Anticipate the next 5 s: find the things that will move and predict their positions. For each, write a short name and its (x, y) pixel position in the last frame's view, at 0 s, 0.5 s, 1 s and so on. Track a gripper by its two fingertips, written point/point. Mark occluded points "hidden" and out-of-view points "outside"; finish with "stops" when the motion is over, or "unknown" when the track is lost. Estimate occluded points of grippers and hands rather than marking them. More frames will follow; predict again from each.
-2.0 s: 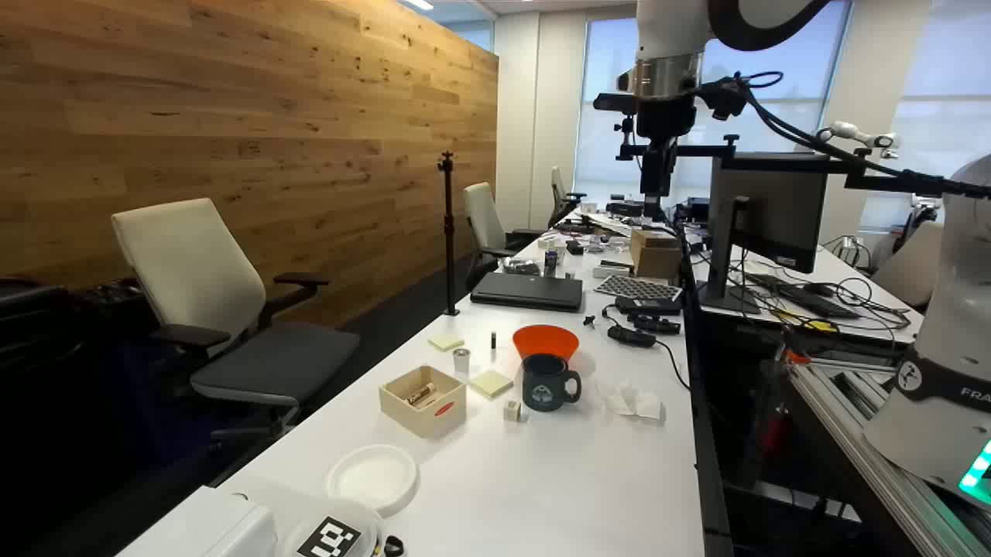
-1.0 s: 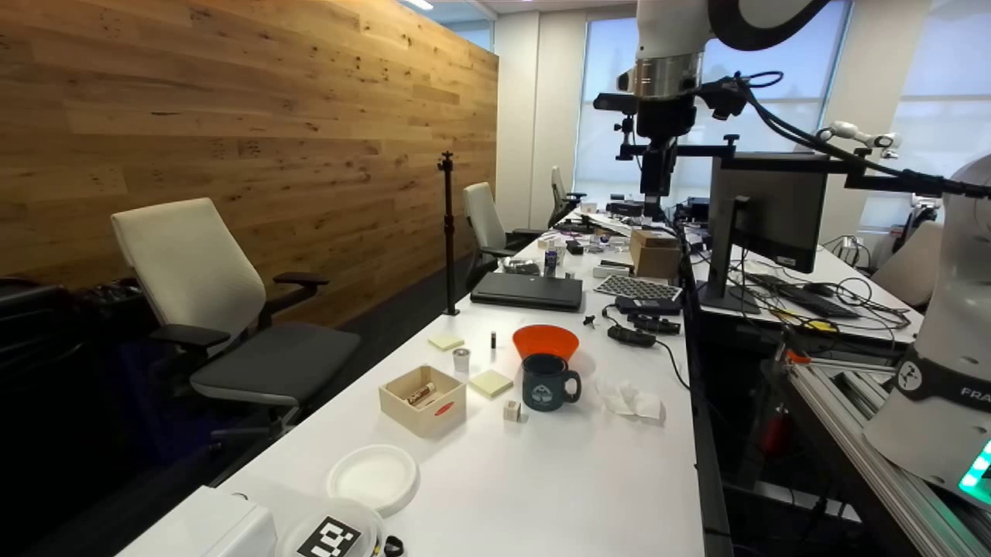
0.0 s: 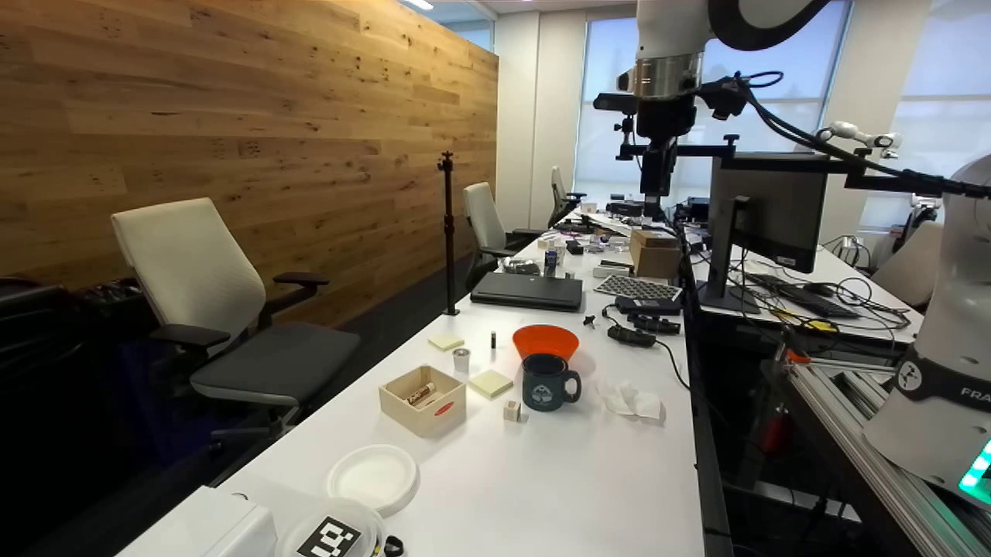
gripper: (660, 196)/(650, 216) (660, 196)/(650, 216) (660, 196)/(650, 216) (660, 196)/(650, 216) (655, 195)/(644, 215) (601, 179)/(594, 197) (516, 193)/(512, 215) (438, 253)/(431, 282) (404, 291)/(395, 329) (388, 292)/(378, 330) (331, 362)/(318, 414)

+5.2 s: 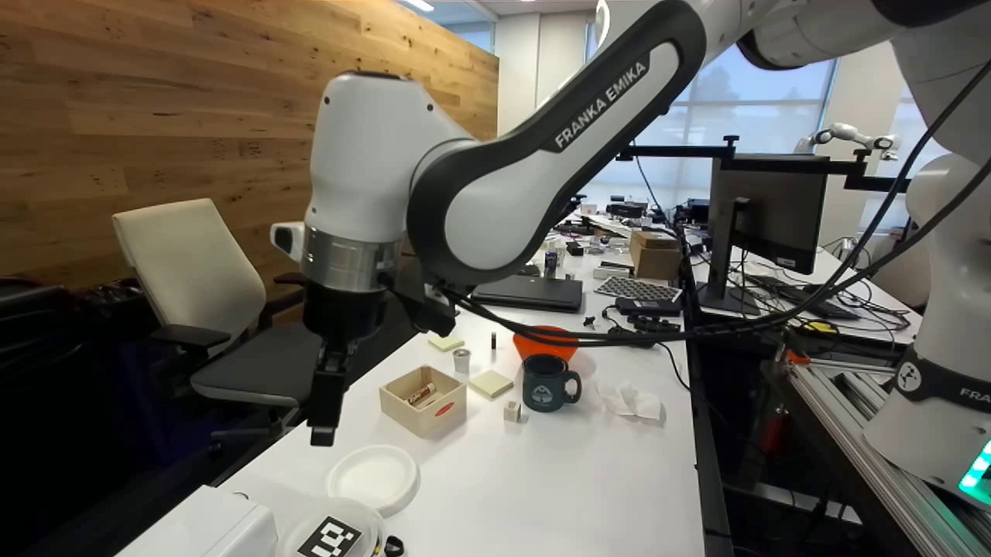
gripper: (334, 387)/(321, 439) (355, 441)/(340, 491) (360, 457)/(337, 499) (358, 464)/(337, 506) (373, 476)/(353, 519) (376, 474)/(357, 515) (386, 471)/(368, 512) (381, 468)/(363, 508) (363, 468)/(343, 510) (367, 446)/(349, 487) (353, 461)/(336, 508)

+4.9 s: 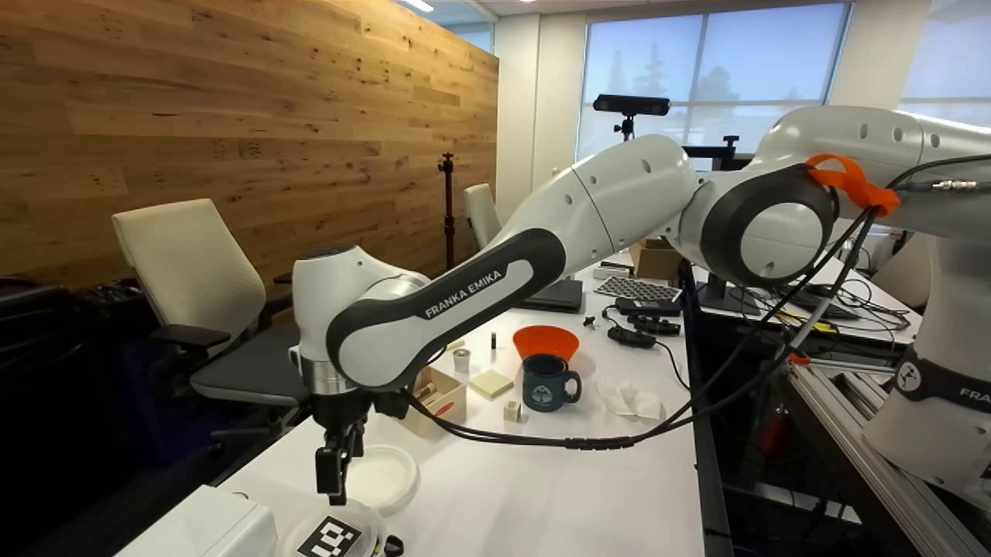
clear plastic lid with black-and-white marker: (330, 540) (332, 535) (334, 531) (338, 527) (344, 525) (340, 504) (355, 450) (369, 439) (365, 477) (372, 474) (375, 484)
gripper: (357, 456)/(340, 500) (352, 467)/(336, 515) (354, 477)/(342, 514) (352, 488)/(349, 498) (355, 487)/(354, 489) (351, 466)/(350, 469) (371, 419)/(370, 421) (387, 408)/(386, 410) (381, 448)/(380, 450) (389, 445)/(386, 448) (382, 428)/(366, 449)

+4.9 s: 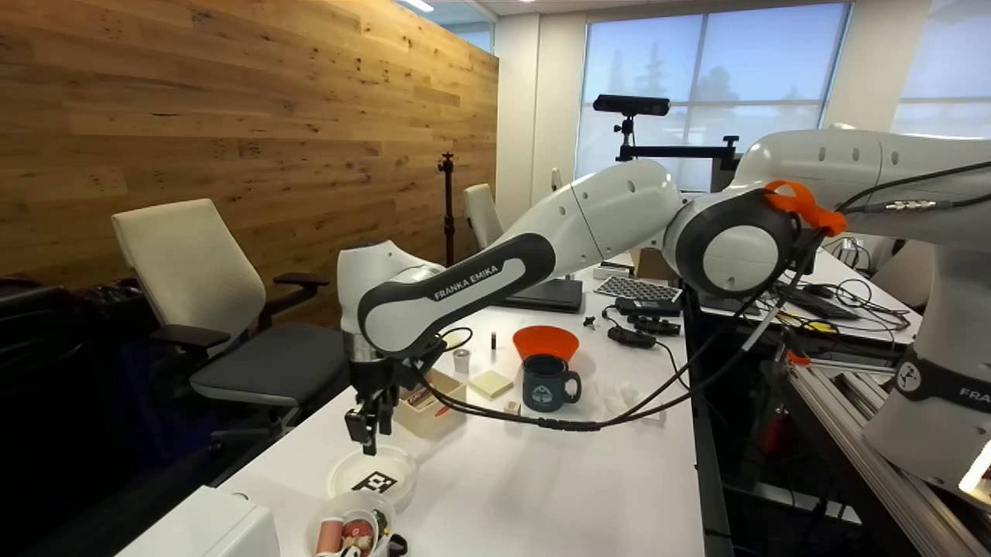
gripper: (386, 434)/(373, 452) (355, 420)/(329, 458) (348, 433)/(323, 475) (347, 433)/(325, 477) (347, 442)/(327, 488) (339, 453)/(318, 503) (336, 465)/(312, 519) (352, 474)/(329, 529) (369, 497)/(348, 554) (373, 504)/outside (360, 518)/outside

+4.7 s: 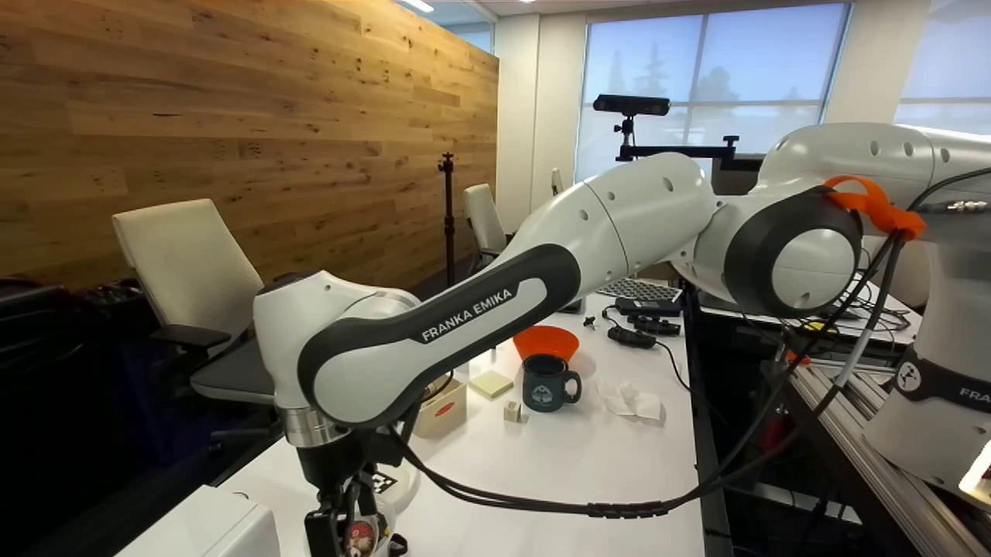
clear plastic tub of small items: (350, 538) (350, 538) (350, 538) (350, 538) (353, 540) (357, 545) (358, 548) (359, 549) (364, 546) (369, 541) (370, 537)
gripper: (370, 512)/outside (350, 525)/outside (348, 525)/(340, 543) (362, 510)/(351, 538) (368, 530)/(360, 555) (376, 547)/outside outside outside (378, 539)/outside (380, 527)/outside (378, 547)/outside

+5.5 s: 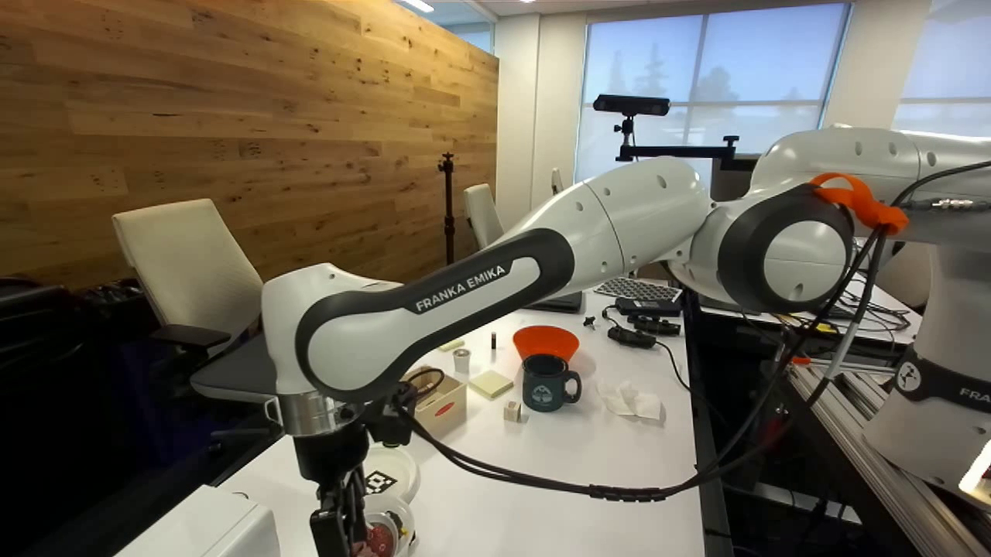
gripper: (361, 539)/outside (354, 526)/(345, 551) (366, 520)/(357, 547) (365, 520)/(356, 547) (363, 508)/(353, 536) (371, 509)/(363, 537) (375, 527)/outside outside outside outside (322, 543)/(322, 544)

